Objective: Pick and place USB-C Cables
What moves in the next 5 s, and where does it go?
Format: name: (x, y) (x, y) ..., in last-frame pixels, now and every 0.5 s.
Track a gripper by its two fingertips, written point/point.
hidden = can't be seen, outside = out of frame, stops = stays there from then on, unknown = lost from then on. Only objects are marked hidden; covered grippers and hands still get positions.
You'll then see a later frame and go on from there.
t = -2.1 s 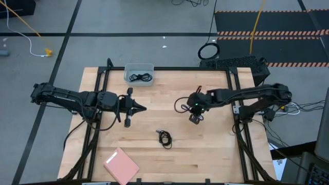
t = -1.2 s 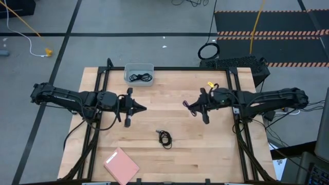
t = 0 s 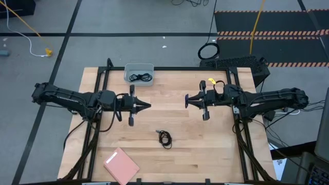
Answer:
purple coiled cable: (187, 101) (184, 102) (183, 104) (182, 104) (181, 104) (182, 104) (183, 104) (183, 104) (176, 103) (158, 97) (139, 91)
robot's left gripper: (151, 105)/(151, 106) (161, 99)/(162, 105) (173, 99)/(173, 109) (183, 101)/(183, 112) (188, 103)/(187, 113) (187, 105)/(187, 111) (186, 106)/(186, 109) (186, 106)/(186, 108) (181, 106)/(181, 107) (163, 96)/(163, 98) (140, 92)/(140, 93)
robot's right gripper: (186, 101)/(186, 100) (183, 102)/(183, 102) (182, 103)/(182, 103) (182, 104)/(182, 103) (180, 104)/(179, 104) (180, 104)/(180, 104) (182, 104)/(182, 103) (182, 105)/(181, 102) (187, 105)/(186, 101) stops

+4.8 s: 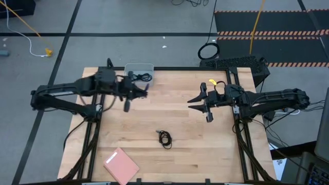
purple coiled cable: (145, 91) (130, 92) (130, 89) (136, 76) (139, 70) (140, 72) (140, 74) stops
robot's left gripper: (148, 93)/(148, 94) (132, 95)/(132, 95) (130, 92)/(130, 93) (136, 81)/(137, 81) (138, 67)/(138, 67) (138, 64)/(138, 64) (138, 70)/(138, 70) (139, 74)/(140, 74) stops

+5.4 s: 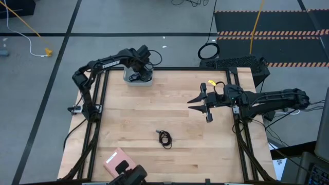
robot's left gripper: (141, 70)/(143, 73) (150, 79)/(152, 82) (154, 105)/(154, 110) (153, 118)/(153, 123) (153, 120)/(153, 125) (154, 121)/(154, 126) (157, 122)/(157, 127) (163, 124)/(163, 133) (168, 130)/(168, 139) stops
robot's right gripper: (188, 106)/(188, 103) (188, 108)/(187, 105) (190, 118)/(189, 115) (191, 122)/(190, 118) (188, 124)/(187, 120) (187, 122)/(187, 119) (187, 120)/(187, 117) (188, 121)/(188, 118) stops

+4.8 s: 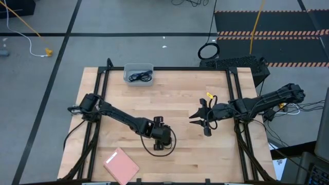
black coiled cable: (164, 139) (164, 138) (164, 136) (164, 134) (157, 125) (146, 109) (133, 99) (118, 96) (117, 96) (124, 86) (131, 73)
robot's left gripper: (166, 130)/(166, 138) (166, 130)/(166, 140) (166, 132)/(166, 135) (165, 128)/(165, 130) (160, 120)/(160, 122) (149, 101)/(150, 103) (136, 92)/(137, 94) (122, 88)/(122, 91) (121, 88)/(121, 91) (129, 79)/(130, 81) (136, 65)/(137, 67)

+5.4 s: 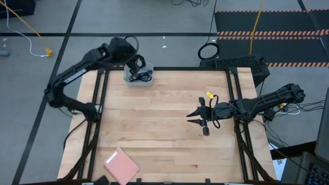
black coiled cable: (137, 63) (139, 64) (142, 70) (144, 73) (144, 75) hidden (144, 75) stops
robot's left gripper: (136, 57)/(137, 59) (135, 60)/(137, 62) (138, 66)/(139, 67) (140, 67)/(142, 69) (141, 65)/(144, 68) (152, 75)/(153, 77) (146, 96)/(146, 96) (144, 112)/(144, 112) (144, 113)/(144, 113) (144, 113)/(144, 114) (142, 111)/(142, 111)
robot's right gripper: (187, 120)/(187, 116) (187, 120)/(187, 116) (187, 120)/(187, 117) (188, 121)/(188, 117) (188, 121)/(188, 117) (188, 123)/(188, 120) (191, 122)/(190, 122) (192, 122)/(192, 122) (200, 119)/(200, 119) (200, 116)/(200, 116) (200, 114)/(200, 114)

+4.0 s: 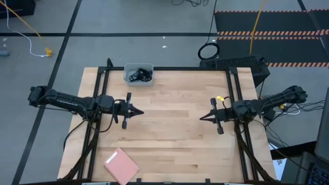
robot's left gripper: (144, 113)/(144, 113) (144, 113)/(144, 114) (142, 111)/(142, 111) (138, 110)/(138, 110) (137, 111)/(137, 111) (137, 110)/(137, 110) (137, 109)/(137, 110) (137, 109)/(137, 109) (137, 109)/(137, 109) (137, 112)/(137, 112) (134, 113)/(134, 113)
robot's right gripper: (200, 119)/(200, 119) (200, 116)/(200, 116) (200, 114)/(200, 114) (201, 113)/(201, 113) (202, 109)/(202, 109) (205, 103)/(205, 103) (206, 104)/(206, 104) (206, 106)/(206, 106) stops

